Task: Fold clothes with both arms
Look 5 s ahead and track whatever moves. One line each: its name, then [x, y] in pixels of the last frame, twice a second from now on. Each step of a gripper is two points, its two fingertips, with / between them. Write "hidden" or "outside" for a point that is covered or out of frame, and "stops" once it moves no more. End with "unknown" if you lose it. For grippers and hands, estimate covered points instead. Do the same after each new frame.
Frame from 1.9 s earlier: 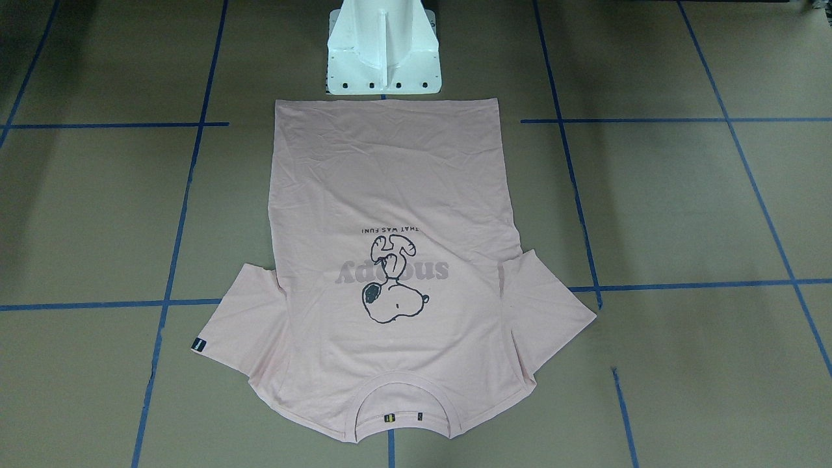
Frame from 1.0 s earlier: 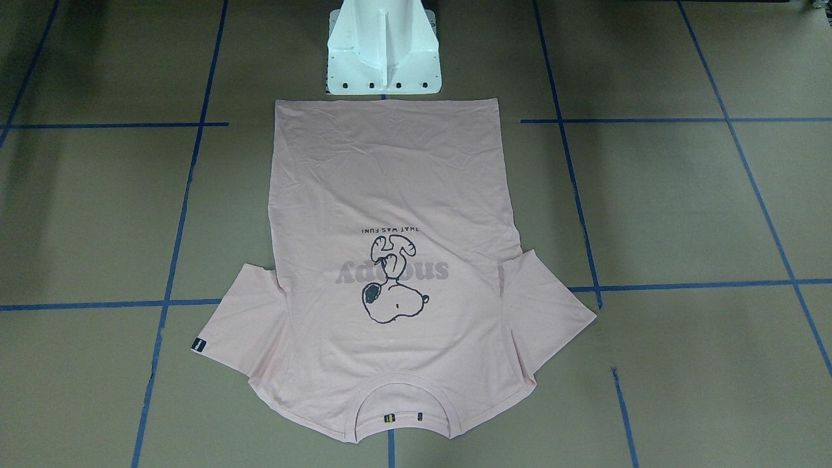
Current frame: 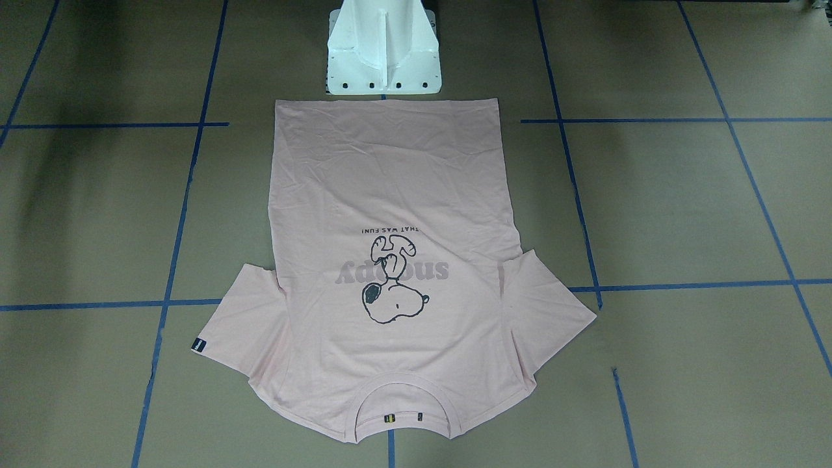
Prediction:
robot's left gripper: outside outside/[795, 261] [743, 310]/[684, 285] [710, 311]/[653, 287] [703, 311]/[646, 287] stops
robot's right gripper: outside outside [122, 355]/[58, 365] [205, 366]/[155, 370] [225, 354]/[183, 358] [219, 351]/[183, 354] [220, 349]/[186, 351] [217, 348]/[187, 350] [211, 351]/[197, 352] [213, 348]/[213, 348] [262, 325]/[261, 325]

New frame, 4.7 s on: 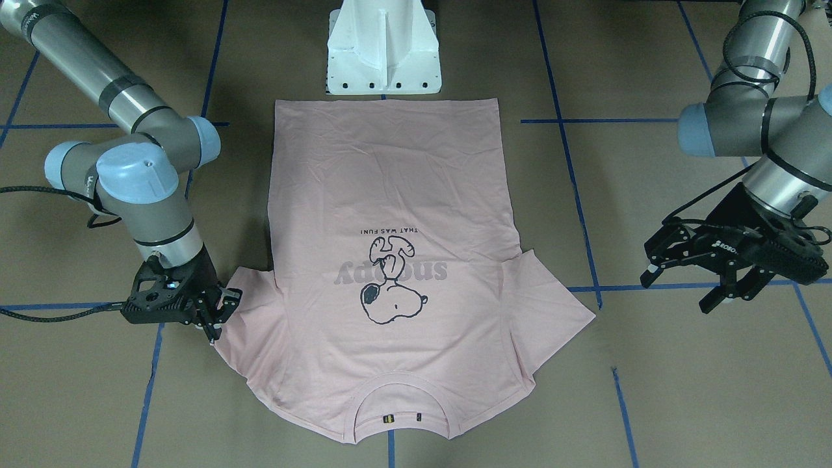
robot's left gripper: [698, 309]/[643, 285] [699, 309]/[644, 285] [699, 308]/[644, 285] [703, 313]/[647, 291] [663, 312]/[613, 301] [637, 323]/[602, 321] [625, 335]/[595, 334] [602, 325]/[574, 323] [587, 321]/[576, 320] [570, 313]/[570, 313] [521, 302]/[520, 302]
robot's right gripper: [220, 340]/[219, 340] [290, 323]/[289, 323] [326, 335]/[323, 334] [364, 334]/[329, 329] [337, 337]/[277, 340] [203, 338]/[141, 355] [182, 331]/[120, 349] [179, 331]/[117, 349] stops

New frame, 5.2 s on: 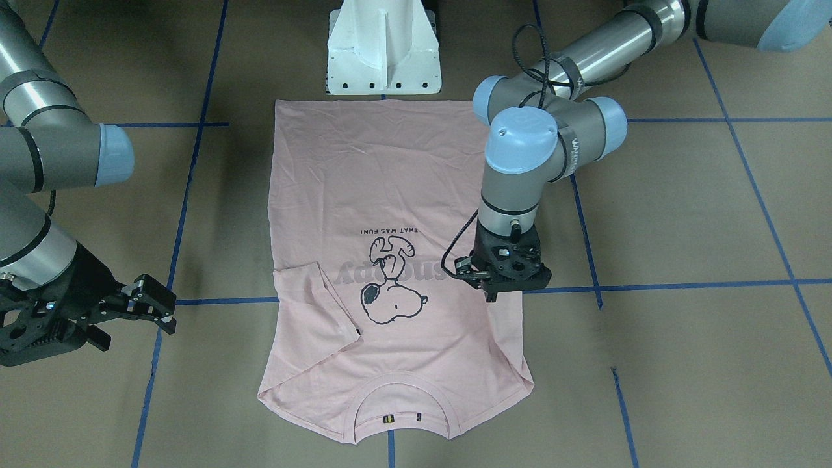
robot's left gripper: [493, 299]/[492, 299] [464, 299]/[454, 300] [485, 257]/[440, 253] [497, 181]/[448, 167] [497, 127]/[454, 120] [501, 106]/[472, 105] [503, 104]/[477, 105] [501, 105]/[480, 105] [498, 105]/[481, 105] stops
robot's right gripper: [174, 332]/[113, 349] [177, 332]/[115, 348] [226, 303]/[169, 315] [298, 181]/[251, 186] [298, 115]/[257, 118] [301, 103]/[261, 107] stops

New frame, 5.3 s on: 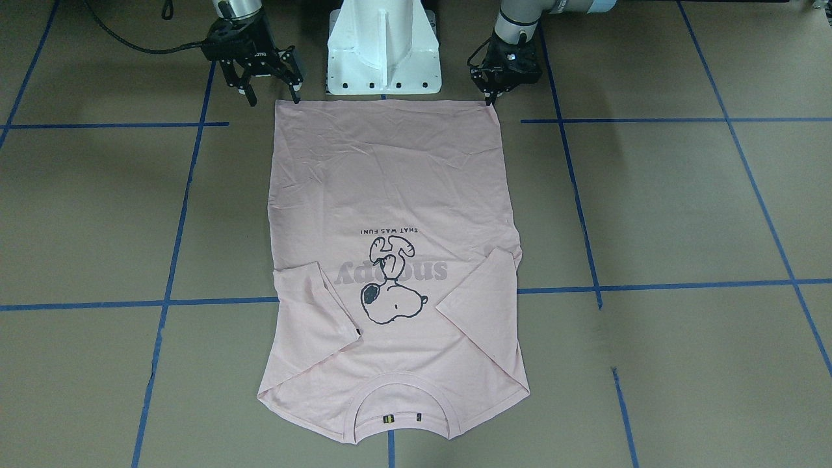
robot's right gripper: [297, 106]/[257, 108] [299, 108]/[263, 110] [295, 118]/[269, 117] [294, 118]/[270, 117] [293, 116]/[272, 115] [290, 115]/[277, 114] [283, 115]/[283, 115] [288, 114]/[272, 113] [288, 111]/[272, 110] [289, 110]/[272, 108] [283, 110]/[281, 110]

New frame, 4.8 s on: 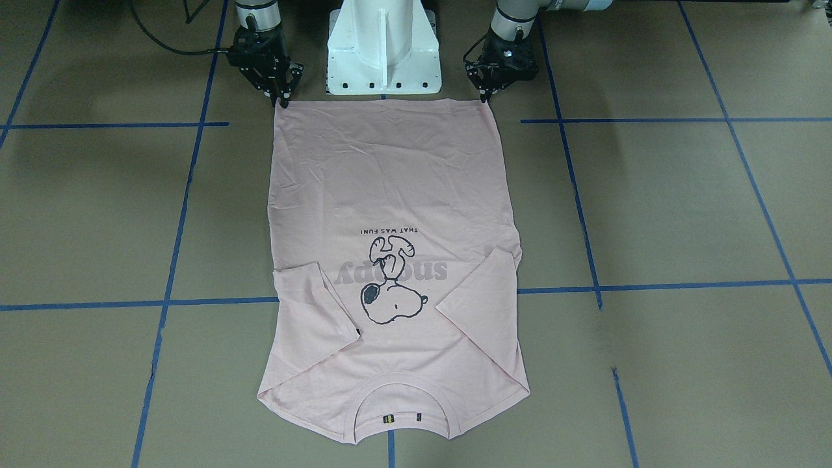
pink Snoopy T-shirt: [393, 269] [392, 265] [390, 235] [389, 190] [395, 229] [399, 241] [403, 251] [406, 260] stops
robot's left gripper: [484, 102]/[483, 102] [481, 100]/[481, 100] [472, 42]/[471, 42] outside [506, 85]/[505, 85] [529, 182]/[528, 182] [559, 289]/[558, 289] [593, 307]/[554, 303] [589, 258]/[540, 250] [535, 193]/[507, 191] [515, 179]/[492, 177]
robot's right gripper: [288, 110]/[274, 109] [283, 109]/[282, 109] [269, 67]/[268, 67] [249, 18]/[249, 18] [268, 96]/[267, 96] [282, 212]/[281, 212] [293, 321]/[292, 321] [290, 358]/[256, 353] [290, 347]/[236, 345] [292, 341]/[237, 340] [292, 340]/[237, 339]

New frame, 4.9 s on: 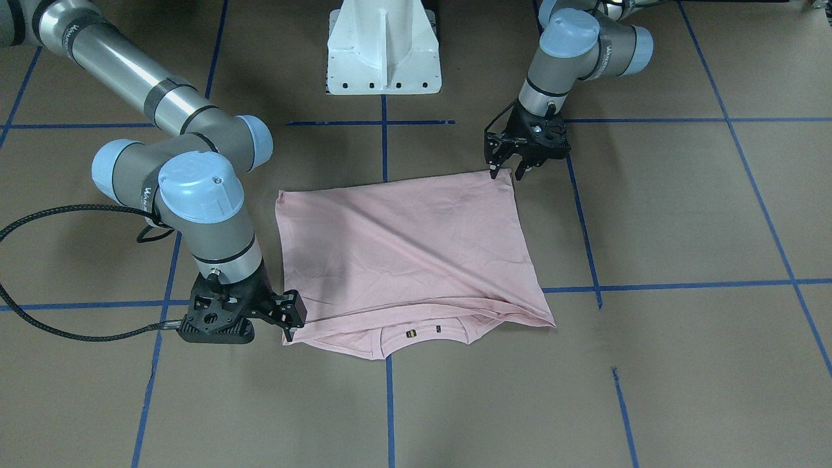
pink Snoopy T-shirt: [407, 261] [407, 261] [408, 262] [417, 265] [459, 300] [476, 318] [488, 333] [499, 346] stops
robot's left gripper: [516, 179]/[492, 177] [511, 178]/[492, 176] [502, 175]/[496, 175] [527, 192]/[527, 192] [602, 298]/[601, 298] [629, 421]/[627, 420] [664, 429]/[628, 421] [686, 408]/[627, 391] stops
robot's right gripper: [292, 340]/[237, 339] [290, 340]/[235, 338] [289, 339]/[234, 338] [288, 339]/[234, 338] [287, 338]/[232, 337] [286, 337]/[232, 336] [314, 320]/[261, 318] [386, 274]/[345, 268] [414, 248]/[382, 239] [419, 248]/[391, 239] [418, 248]/[392, 240]

